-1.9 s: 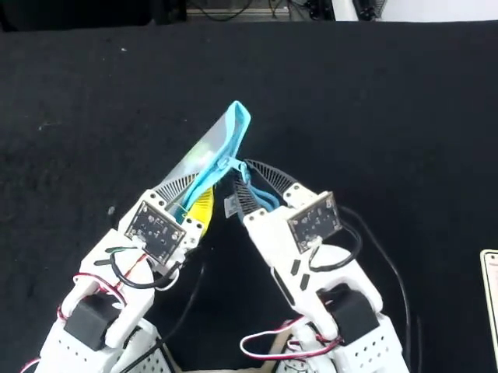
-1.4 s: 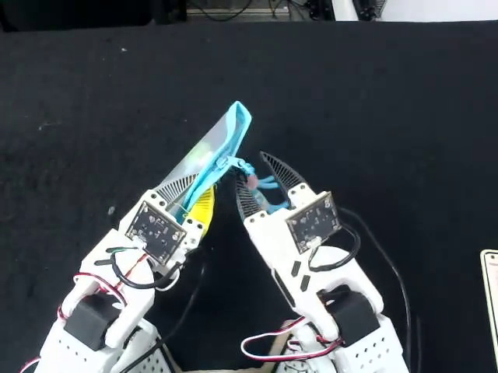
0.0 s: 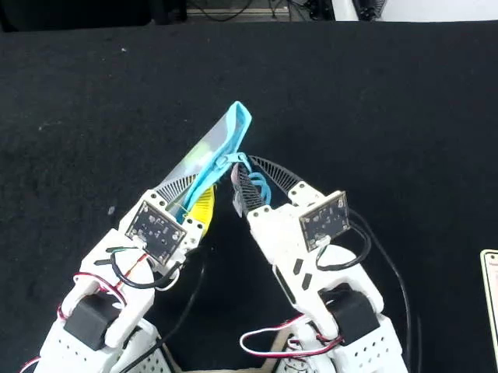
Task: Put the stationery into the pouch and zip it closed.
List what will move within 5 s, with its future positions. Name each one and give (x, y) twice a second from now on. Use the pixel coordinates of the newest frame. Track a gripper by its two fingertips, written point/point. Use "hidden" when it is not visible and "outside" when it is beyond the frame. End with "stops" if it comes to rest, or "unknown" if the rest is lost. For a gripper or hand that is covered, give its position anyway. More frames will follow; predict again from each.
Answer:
translucent pouch with blue zipper: (196, 169) (196, 169) (196, 169) (198, 172) (198, 174) (199, 175) (192, 172) (183, 167) (185, 172) (189, 179) (191, 180)
left gripper: (205, 171)/(212, 176) (205, 171)/(213, 176) (205, 172)/(213, 176) (210, 175)/(217, 180) (212, 179)/(219, 184) (212, 181)/(219, 185) (199, 179)/(206, 183) (184, 174)/(192, 178) (190, 181)/(198, 185) (199, 188)/(206, 193) (201, 189)/(208, 195)
right gripper: (238, 161)/(248, 155) (238, 159)/(248, 153) (239, 157)/(248, 151) (252, 152)/(262, 146) (265, 148)/(274, 142) (268, 145)/(277, 140) (279, 141)/(287, 139) (237, 171)/(273, 147) (223, 180)/(264, 148) (223, 179)/(261, 146) (239, 162)/(265, 141)

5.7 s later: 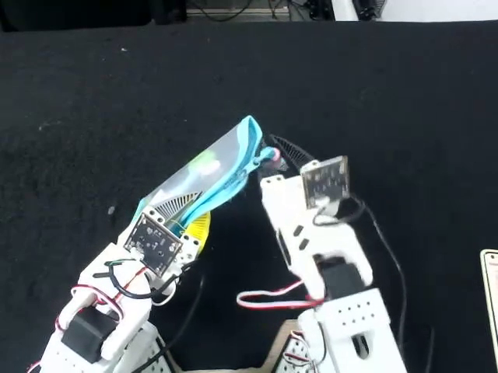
right gripper: (261, 139)/(270, 134) (272, 130)/(281, 126) (281, 123)/(291, 119) (283, 126)/(293, 122) (286, 128)/(295, 125) (275, 137)/(298, 125) (263, 146)/(301, 125) (274, 139)/(283, 134) (273, 140)/(282, 135) (268, 142)/(278, 138) (274, 143)/(283, 138)

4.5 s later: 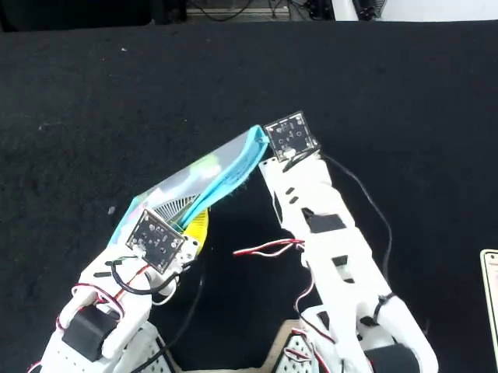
translucent pouch with blue zipper: (189, 186) (188, 186) (188, 187) (187, 190) (184, 189) (171, 175) (157, 161) (111, 151) (102, 126) (154, 128) (193, 135)
left gripper: (202, 193)/(208, 197) (202, 193)/(208, 197) (203, 194)/(209, 198) (204, 195)/(210, 199) (199, 192)/(205, 197) (173, 179)/(180, 181) (146, 165)/(156, 165) (96, 152)/(105, 151) (90, 124)/(100, 121) (158, 110)/(166, 111) (196, 120)/(205, 124)
right gripper: (268, 142)/(278, 138) (274, 143)/(283, 138) (286, 137)/(296, 133) (286, 134)/(296, 131) (284, 134)/(296, 130) (275, 138)/(299, 129) (265, 141)/(301, 128) (293, 138)/(324, 137) (293, 135)/(300, 134) stops

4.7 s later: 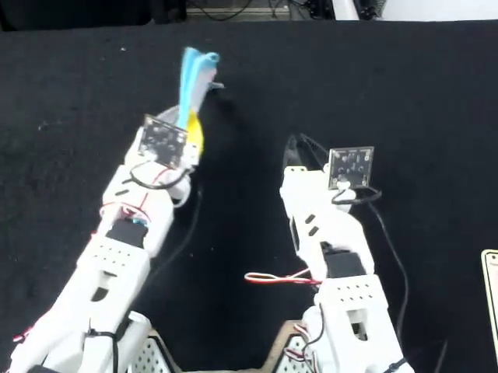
translucent pouch with blue zipper: (174, 129) (205, 139) (197, 133) (187, 126) stops
left gripper: (184, 104)/(192, 107) (203, 131)/(213, 135) (134, 139)/(154, 142) (79, 162)/(99, 164) (90, 200)/(100, 203) (108, 210)/(118, 212) (107, 209)/(117, 211) (107, 226)/(116, 227) (107, 230)/(116, 232) stops
right gripper: (293, 134)/(300, 134) (293, 134)/(300, 134) (293, 135)/(300, 134) (293, 135)/(300, 134) (307, 146)/(315, 146) (331, 178)/(340, 178) (341, 218)/(350, 218) (333, 244)/(343, 244) (330, 248)/(339, 248) stops

